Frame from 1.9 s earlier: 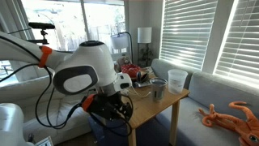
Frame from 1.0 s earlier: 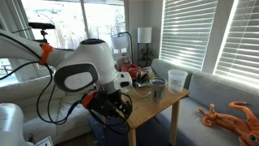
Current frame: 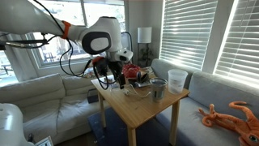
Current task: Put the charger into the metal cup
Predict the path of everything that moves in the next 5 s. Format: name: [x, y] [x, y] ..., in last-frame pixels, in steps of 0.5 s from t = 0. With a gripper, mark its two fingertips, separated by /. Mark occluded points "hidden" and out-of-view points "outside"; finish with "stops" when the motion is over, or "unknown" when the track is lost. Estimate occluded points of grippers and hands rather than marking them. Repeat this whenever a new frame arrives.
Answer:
white charger with cable: [131, 91] [131, 91] [131, 91] [131, 91] [131, 91] [131, 90] [131, 88] [130, 86] [131, 85] [132, 81] [133, 75]
gripper: [122, 88]/[117, 80] [122, 90]/[117, 81] [123, 94]/[121, 84] [126, 97]/[126, 87] [128, 97]/[128, 89] [127, 96]/[128, 91] [124, 94]/[125, 90] [125, 89]/[126, 85] [125, 80]/[125, 76] [129, 71]/[128, 67] [129, 64]/[128, 60]

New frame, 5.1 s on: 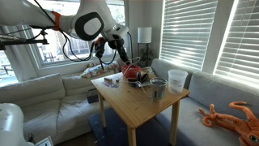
white charger with cable: [133, 74] [137, 66] [149, 52] [150, 48] [149, 37] [149, 32] [156, 27] [160, 25] [162, 28] [162, 34] [160, 42]
gripper: [129, 64]/[128, 60] [137, 50]/[135, 46] [149, 27]/[146, 23] [149, 22]/[146, 18] outside outside outside outside outside outside [154, 6]/[150, 3]

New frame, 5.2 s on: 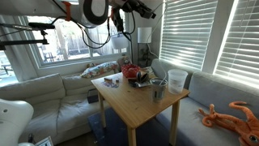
white charger with cable: [158, 46] [155, 58] [155, 68] [155, 78] [157, 80] [160, 80] [161, 81] [161, 83] [160, 84] stops
gripper: [155, 16]/[151, 12] [153, 37]/[151, 32] [153, 52]/[152, 47] [155, 69]/[155, 64] [156, 77]/[156, 71] [158, 74]/[159, 68] [158, 73]/[159, 67] [156, 79]/[157, 74] [157, 84]/[158, 78] [157, 84]/[158, 77] [157, 85]/[158, 72]

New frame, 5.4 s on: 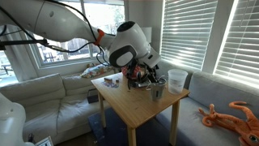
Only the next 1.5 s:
gripper: [157, 82]/[157, 70] [154, 73]/[152, 61] [127, 75]/[126, 64] unknown

